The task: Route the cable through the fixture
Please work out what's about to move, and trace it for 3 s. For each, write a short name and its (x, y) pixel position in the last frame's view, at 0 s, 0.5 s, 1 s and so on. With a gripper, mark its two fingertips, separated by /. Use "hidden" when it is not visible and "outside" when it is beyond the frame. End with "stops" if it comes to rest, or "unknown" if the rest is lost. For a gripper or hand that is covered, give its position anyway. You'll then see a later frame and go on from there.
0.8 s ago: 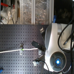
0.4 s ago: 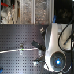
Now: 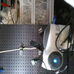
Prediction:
white cable with green marker: (38, 48) (37, 50) (37, 51) (37, 51) (36, 50) (36, 50) (36, 49)
robot's right gripper: (46, 48)/(46, 47) (43, 50)/(43, 49) (42, 51)/(42, 50) (39, 50)/(39, 50) (38, 50)/(38, 49) (37, 49)/(37, 49) (36, 49)/(36, 48)

